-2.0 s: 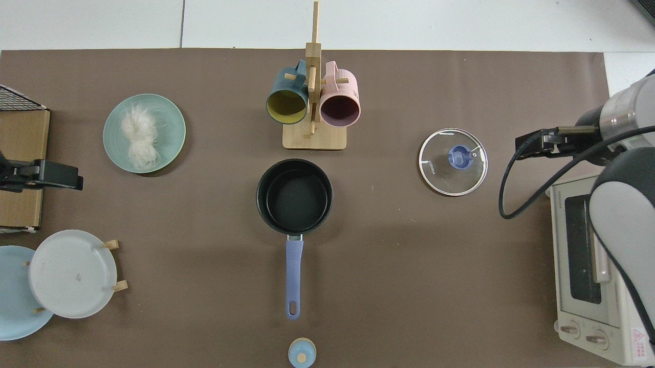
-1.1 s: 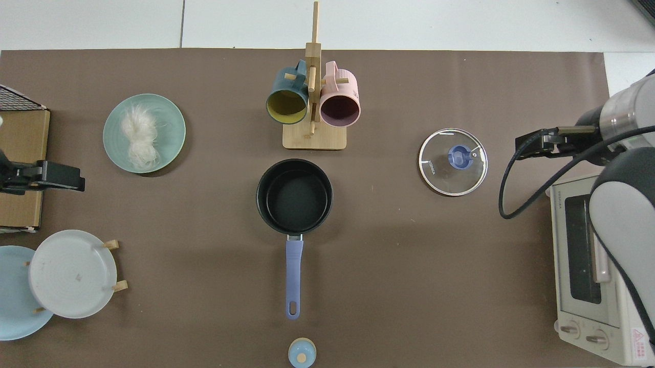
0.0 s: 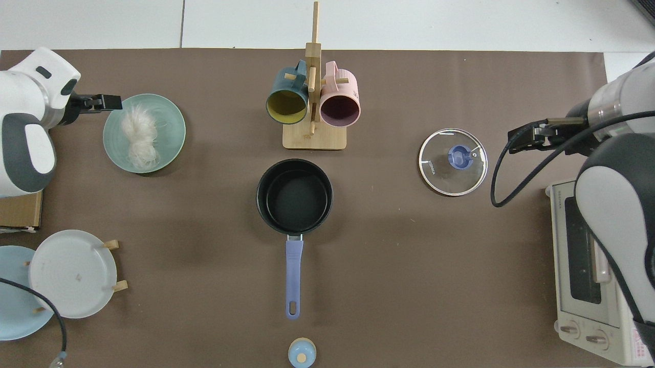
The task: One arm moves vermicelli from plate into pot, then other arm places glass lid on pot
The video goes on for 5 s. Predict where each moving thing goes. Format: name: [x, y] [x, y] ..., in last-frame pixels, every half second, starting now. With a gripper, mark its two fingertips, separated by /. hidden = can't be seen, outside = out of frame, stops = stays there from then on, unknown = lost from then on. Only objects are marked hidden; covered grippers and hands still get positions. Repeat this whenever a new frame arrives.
white vermicelli bundle: [140, 137] [140, 137] [140, 137] [140, 135] [145, 121] [176, 125] [248, 175] [285, 195] [293, 196] stops
glass lid with blue knob: [452, 162] [452, 162] [452, 162] [452, 162] [452, 162] [452, 162] [452, 162] [458, 154] [469, 163] [467, 175] [393, 188]
robot's left gripper: [119, 105]/[78, 109] [159, 116]/[123, 121] [159, 125]/[124, 135] [152, 129]/[134, 136] [149, 111]/[135, 116] [188, 113]/[172, 119] [281, 174]/[266, 178] [294, 186]/[280, 190] [301, 185]/[281, 191] [258, 158]/[217, 167] [167, 162]/[116, 166]
robot's right gripper: [566, 150]/[514, 149] [521, 122]/[476, 120] [487, 125]/[448, 125] [473, 152]/[437, 151] [479, 163]/[443, 164] [477, 160]/[442, 161] [470, 159]/[447, 160] [473, 151]/[450, 152] [492, 159]/[465, 160] [500, 173]/[470, 174] [423, 187]/[390, 186]

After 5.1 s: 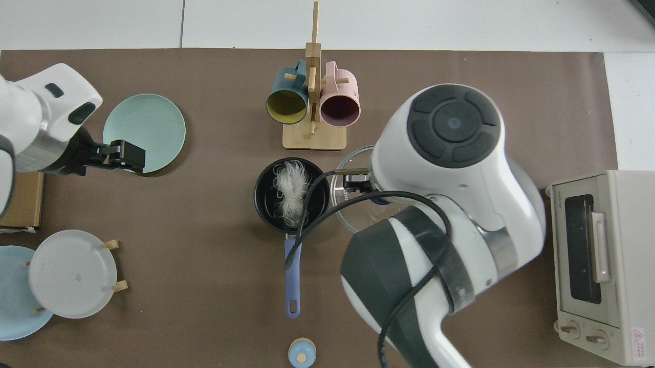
glass lid with blue knob: [377, 190] [299, 193] hidden hidden hidden hidden [292, 194] stops
robot's left gripper: [145, 166]/[92, 169] [112, 172]/[61, 175] stops
robot's right gripper: [405, 188]/[372, 188] [329, 190]/[300, 188] [308, 193]/[280, 191] [307, 185]/[281, 184] [304, 185]/[278, 185] [306, 187]/[279, 187] [300, 187]/[273, 187] [303, 186]/[276, 187] [304, 187]/[277, 188] stops

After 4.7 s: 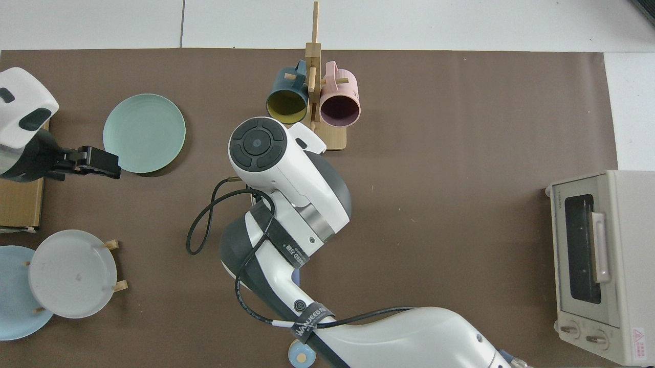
robot's right gripper: [303, 190]/[277, 191] [305, 191]/[279, 192] [312, 191]/[271, 192] [343, 175]/[296, 174] [498, 152]/[441, 146] [607, 144]/[550, 133] [619, 145]/[563, 135] [635, 152]/[580, 144] [619, 146]/[564, 142] [593, 167]/[541, 163] [607, 194]/[553, 190]

